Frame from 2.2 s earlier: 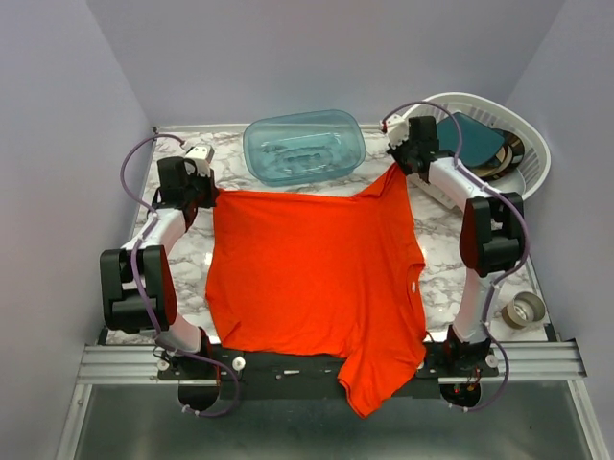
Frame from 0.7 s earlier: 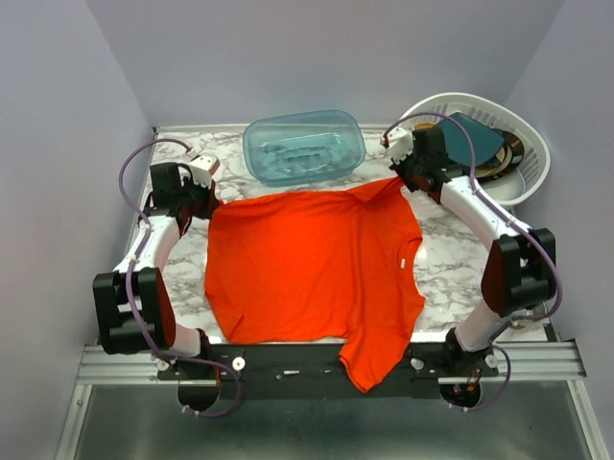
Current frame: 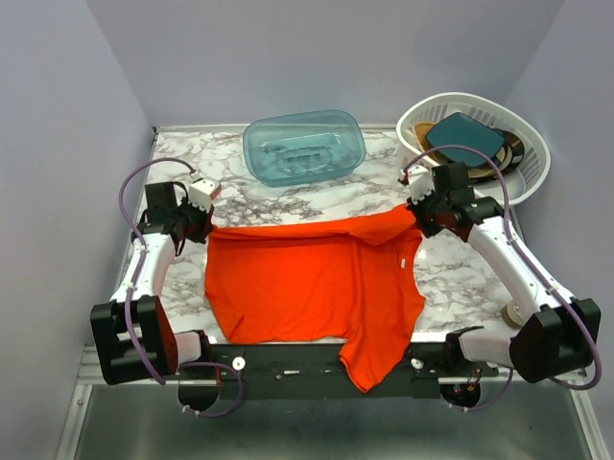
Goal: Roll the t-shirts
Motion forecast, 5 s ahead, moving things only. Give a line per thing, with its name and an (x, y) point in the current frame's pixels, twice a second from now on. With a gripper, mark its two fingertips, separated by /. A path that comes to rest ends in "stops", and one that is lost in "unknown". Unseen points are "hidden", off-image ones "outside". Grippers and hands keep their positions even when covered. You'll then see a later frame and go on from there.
orange t-shirt: (319, 286) (319, 288) (319, 290) (319, 290) (319, 290) (319, 290) (319, 290) (319, 290) (319, 290) (317, 288) (321, 270)
robot's left gripper: (212, 227)/(212, 227) (212, 239)/(212, 239) (209, 259)/(211, 261) (199, 233)/(207, 237) (200, 218)/(213, 221) (202, 226)/(215, 229) (202, 229)/(215, 232) (205, 229)/(221, 233) (208, 235)/(222, 239) (215, 239)/(215, 239) (193, 201)/(193, 201)
robot's right gripper: (419, 226)/(419, 226) (419, 247)/(419, 247) (413, 261)/(415, 259) (401, 233)/(409, 227) (410, 209)/(421, 201) (411, 221)/(421, 212) (412, 228)/(418, 221) (413, 227)/(413, 227) (413, 227)/(413, 227) (413, 227)/(413, 227) (434, 195)/(434, 195)

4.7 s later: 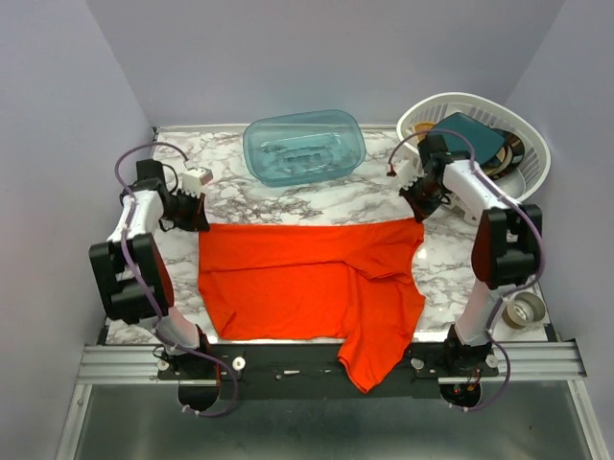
orange t-shirt: (316, 287) (325, 258) (335, 247) (331, 287) (326, 326) (319, 316) (315, 275) (315, 263) (315, 258) stops
robot's left gripper: (208, 227)/(208, 227) (190, 202)/(190, 202) (178, 202)/(178, 202) (142, 241)/(142, 241) (196, 233)/(196, 233) (213, 246)/(213, 246) (207, 218)/(207, 218) (198, 202)/(207, 204) (189, 198)/(204, 207) (214, 253)/(225, 264) (215, 253)/(228, 256)
robot's right gripper: (418, 220)/(418, 220) (445, 195)/(445, 195) (498, 198)/(498, 198) (569, 277)/(569, 277) (461, 241)/(461, 241) (413, 241)/(413, 241) (410, 205)/(410, 205) (406, 194)/(416, 183) (405, 222)/(416, 206) (387, 261)/(392, 242) (385, 264)/(390, 246)

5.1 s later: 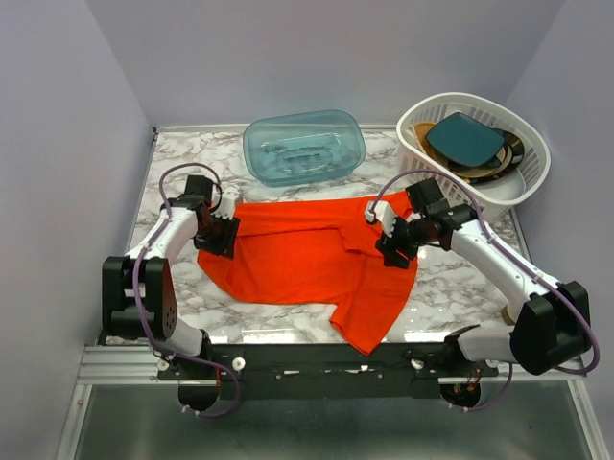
robot's left gripper: (220, 253)/(233, 256) (219, 255)/(232, 258) (224, 258)/(233, 260) (225, 257)/(225, 257) (208, 260)/(208, 260) (204, 263)/(204, 263) (201, 263)/(201, 263) (196, 264)/(196, 264) (198, 276)/(198, 276) stops
robot's right gripper: (384, 264)/(390, 246) (382, 261)/(387, 243) (382, 260)/(387, 243) (379, 263)/(382, 244) (381, 305)/(371, 283) (380, 345)/(366, 333) (375, 357)/(365, 350) (372, 347)/(372, 347) (390, 333)/(390, 333) (394, 317)/(394, 317) (394, 286)/(394, 286)

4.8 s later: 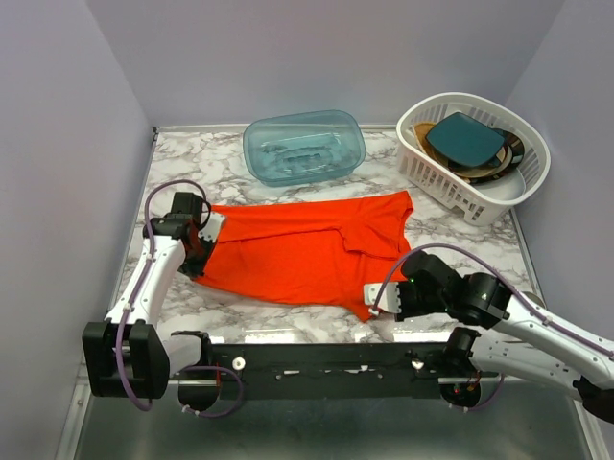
orange t-shirt: (313, 253) (309, 249) (308, 241) (309, 237) stops
robot's left gripper: (194, 276)/(194, 276) (196, 276)/(196, 276) (193, 265)/(193, 265) (197, 251)/(197, 251) (200, 240)/(200, 240) (200, 239)/(200, 239) (201, 237)/(201, 237) (201, 234)/(201, 234) (200, 234)/(200, 234) (193, 232)/(200, 232) (202, 242)/(204, 243)
robot's right gripper: (395, 297)/(395, 297) (396, 274)/(396, 274) (400, 245)/(400, 245) (406, 221)/(406, 221) (399, 218)/(399, 218) (395, 215)/(395, 215) (388, 206)/(388, 206) (390, 203)/(390, 203) (386, 196)/(386, 196) (385, 204)/(392, 188) (402, 258)/(407, 242)

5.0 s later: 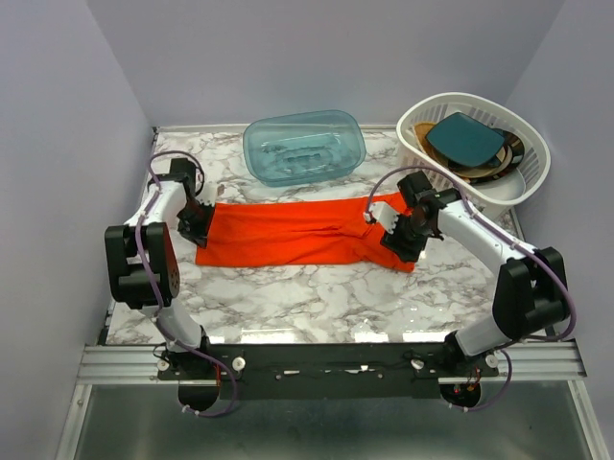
robot's left gripper: (203, 245)/(205, 245) (210, 254)/(211, 254) (201, 256)/(201, 256) (194, 260)/(197, 261) (211, 251)/(211, 251) (217, 259)/(217, 259) (217, 259)/(217, 259) (220, 258)/(221, 259) stops
robot's right gripper: (403, 261)/(408, 246) (403, 275)/(407, 263) (417, 273)/(417, 271) (427, 261)/(429, 250) (405, 234)/(406, 230) (392, 247)/(393, 243) (396, 237)/(397, 232) (366, 240)/(366, 228) (358, 247)/(356, 234) (352, 238)/(352, 235) (335, 235)/(332, 231)

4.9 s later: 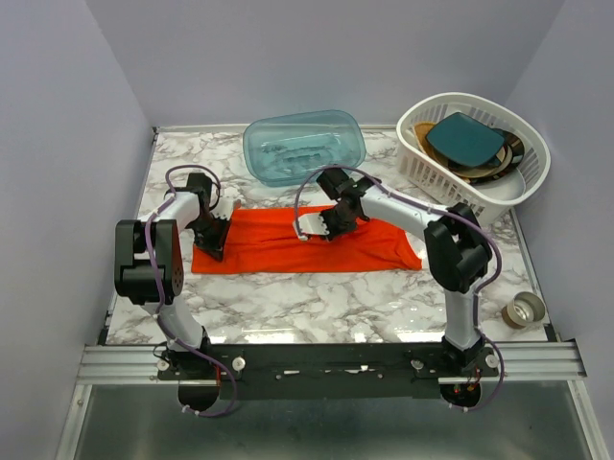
robot's left gripper: (221, 258)/(222, 259) (221, 258)/(222, 259) (221, 258)/(223, 259) (225, 259)/(226, 259) (224, 259)/(226, 259) (224, 259)/(225, 259) (223, 259)/(225, 260) (222, 260)/(224, 261) (213, 255)/(215, 256) (202, 268)/(202, 268) (199, 267)/(199, 267)
robot's right gripper: (338, 234)/(336, 231) (325, 214)/(320, 203) (355, 218)/(356, 205) (369, 244)/(368, 231) (361, 237)/(360, 226) (360, 231)/(360, 231) (344, 215)/(344, 212) (346, 202)/(346, 193) (369, 249)/(369, 246) (388, 245)/(388, 242) (402, 251)/(403, 246)

